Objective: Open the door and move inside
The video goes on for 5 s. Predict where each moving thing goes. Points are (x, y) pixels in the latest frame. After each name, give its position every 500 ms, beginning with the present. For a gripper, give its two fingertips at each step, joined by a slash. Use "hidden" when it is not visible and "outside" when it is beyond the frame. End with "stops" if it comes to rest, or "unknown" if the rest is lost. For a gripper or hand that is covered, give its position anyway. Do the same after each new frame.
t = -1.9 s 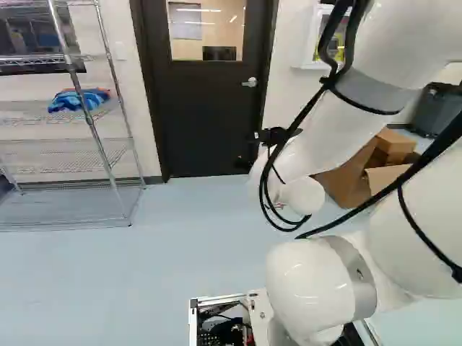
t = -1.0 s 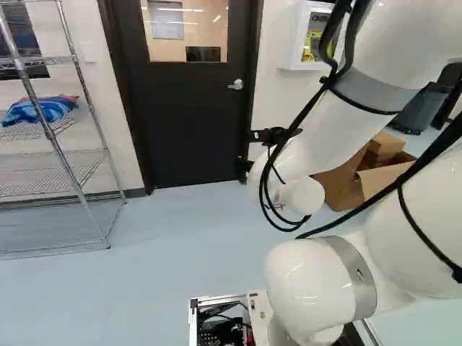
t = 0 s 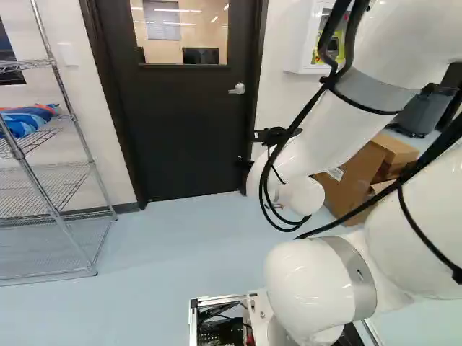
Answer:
dark door with window: (181, 92) (180, 94) (180, 97) (180, 100) (180, 103) (180, 107) stops
robot's right gripper: (239, 157)/(270, 155) (239, 157)/(270, 155) (239, 157)/(270, 155) (239, 157)/(270, 155) (239, 157)/(270, 155) (239, 157)/(270, 155) (239, 157)/(270, 155) (237, 147)/(267, 145) (233, 136)/(263, 135) (231, 126)/(261, 124) (230, 115)/(260, 114)

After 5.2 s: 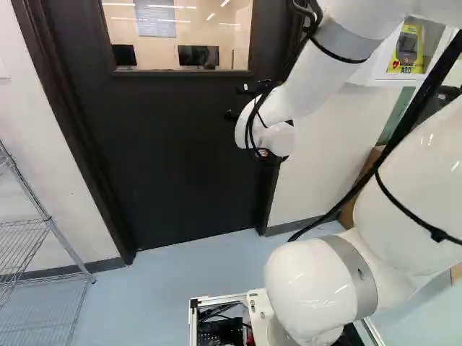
robot's right gripper: (229, 110)/(259, 110) (228, 99)/(257, 99) (226, 96)/(254, 96) (226, 103)/(254, 102) (226, 111)/(253, 110) (226, 119)/(252, 118) (226, 126)/(252, 125) (226, 129)/(253, 128) (229, 125)/(257, 124) (230, 117)/(258, 116) (230, 109)/(259, 108)

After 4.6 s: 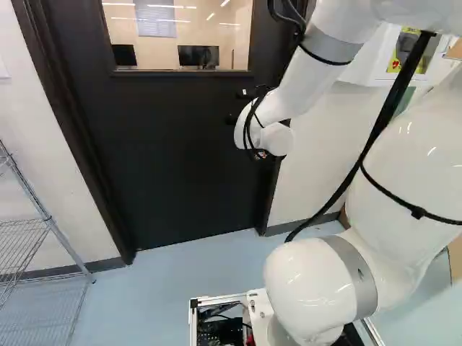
robot's right gripper: (230, 115)/(258, 115) (230, 107)/(259, 106) (231, 98)/(260, 98) (233, 96)/(262, 96) (233, 103)/(261, 103) (233, 111)/(260, 111) (233, 119)/(259, 119) (235, 121)/(261, 122) (241, 117)/(266, 123) (237, 115)/(261, 120) (234, 112)/(257, 118)

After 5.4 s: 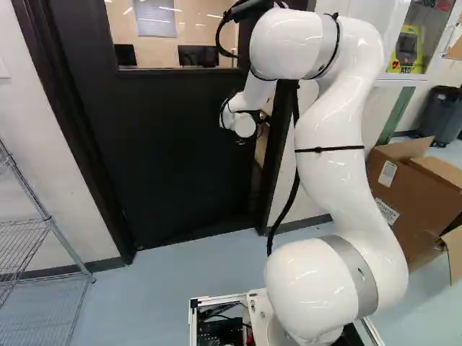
dark door with window: (175, 106) (173, 105) (170, 104) (170, 104) (170, 104) (169, 104) (165, 102) (161, 101) stops
robot's right gripper: (232, 111)/(254, 117) (228, 110)/(250, 115) (225, 108)/(246, 114) (220, 111)/(242, 115) (202, 120)/(225, 119) (191, 121)/(213, 118) (185, 119)/(206, 115) (182, 120)/(204, 116) (182, 123)/(204, 119) (186, 126)/(209, 122) (192, 128)/(217, 126)

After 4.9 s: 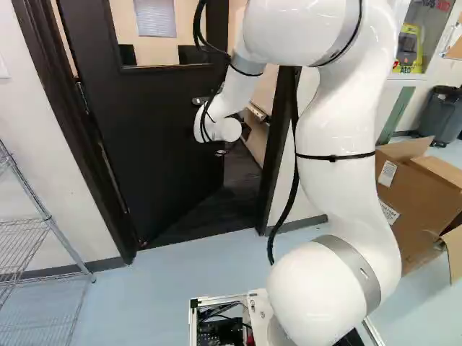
dark door with window: (157, 100) (157, 100) (157, 100) (157, 100) (157, 100) (157, 100) (157, 100) (169, 100) (190, 101) (202, 102) (203, 105)
robot's right gripper: (191, 128)/(215, 125) (199, 130)/(224, 129) (207, 133)/(233, 132) (216, 136)/(243, 135) (227, 138)/(254, 138) (234, 140)/(262, 140) stops

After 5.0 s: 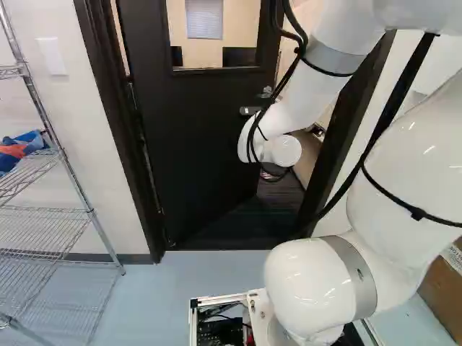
dark door with window: (203, 105) (204, 109) (209, 112) (214, 115) (217, 117) (217, 117) (216, 117) (216, 117) (213, 116) (208, 115) (202, 113)
robot's right gripper: (234, 140)/(262, 140) (234, 140)/(262, 140) (234, 140)/(262, 140) (234, 140)/(262, 140) (234, 140)/(262, 140) (235, 139)/(263, 140) (235, 137)/(262, 139) (235, 135)/(262, 139) (230, 133)/(257, 137) (223, 130)/(249, 134) (217, 128)/(242, 132)

